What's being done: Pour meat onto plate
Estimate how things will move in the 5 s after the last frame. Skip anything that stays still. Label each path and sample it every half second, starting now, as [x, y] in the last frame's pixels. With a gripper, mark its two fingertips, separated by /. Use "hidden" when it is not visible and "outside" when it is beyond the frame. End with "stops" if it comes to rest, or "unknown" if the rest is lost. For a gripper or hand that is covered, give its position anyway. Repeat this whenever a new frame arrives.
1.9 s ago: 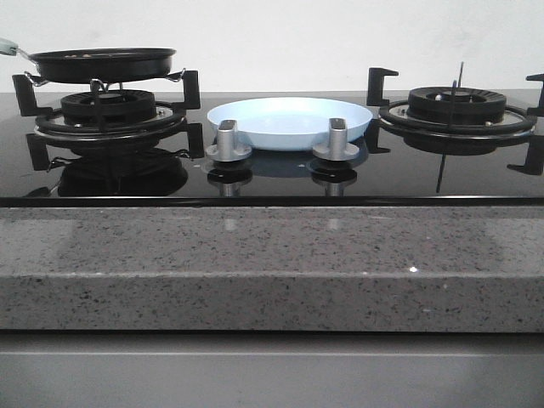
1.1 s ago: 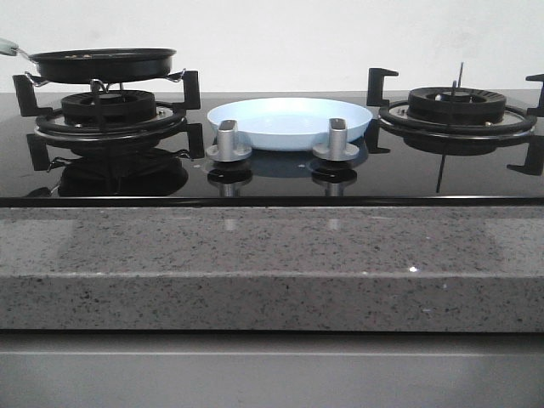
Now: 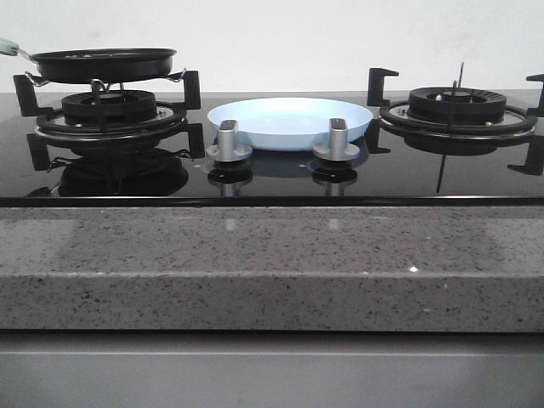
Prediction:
light blue plate: [290, 122] [290, 122] [290, 122] [290, 122] [290, 122] [290, 122] [290, 122] [290, 122] [290, 122] [290, 122] [289, 106]
robot's right gripper: outside outside outside outside outside outside [356, 52]/[413, 58] [335, 98]/[385, 100] [338, 94]/[374, 96] [336, 114]/[367, 115] [344, 96]/[346, 96]

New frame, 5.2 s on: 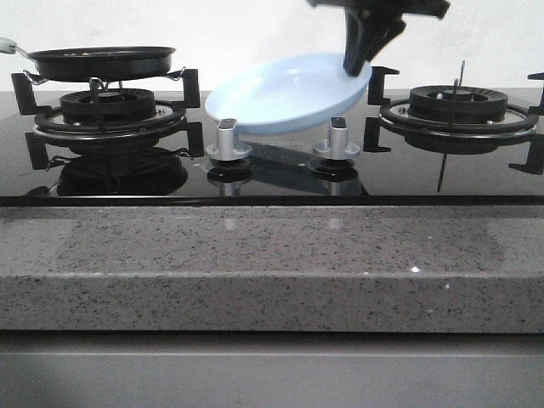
light blue plate: [288, 94] [268, 41] [270, 90] [273, 108] stops
black frying pan: [100, 65] [100, 65] [100, 65] [100, 65] [100, 65] [100, 65] [101, 62] [105, 50] [109, 38] [124, 2] [187, 4]
robot's right gripper: [345, 60]/[347, 60] [333, 12]/[335, 13] [339, 62]/[342, 62] [352, 76]/[354, 77] stops

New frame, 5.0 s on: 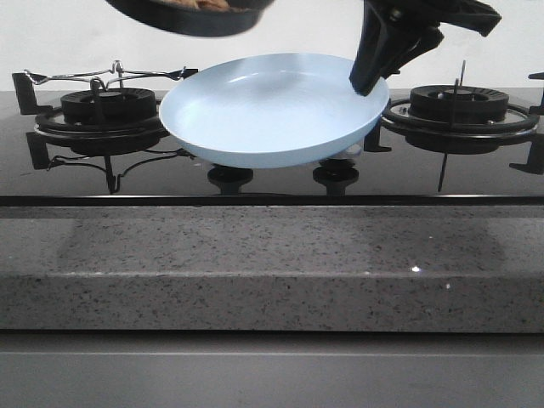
black frying pan: [187, 3] [214, 14] [229, 6] [224, 0] hidden hidden [109, 59] [108, 62] stops
brown meat pieces: [196, 3] [214, 41] [242, 87] [266, 127] stops

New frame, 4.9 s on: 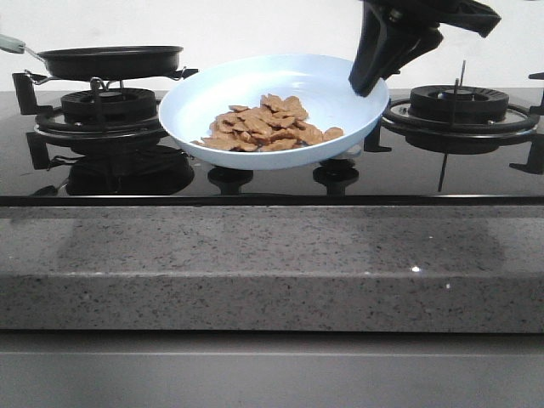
light blue plate: [275, 111] [275, 112] [272, 108] [279, 91] [288, 102] [285, 120] stops
brown meat pieces: [266, 127] [266, 127] [264, 122] [268, 102] [275, 109] [273, 124] stops
robot's right gripper: [352, 78]/[354, 78] [352, 78]/[354, 78] [352, 78]/[354, 78] [360, 32]/[362, 33] [351, 97]/[353, 98] [341, 99]/[362, 108] [356, 90]/[356, 90] [422, 17]/[422, 17] outside outside outside

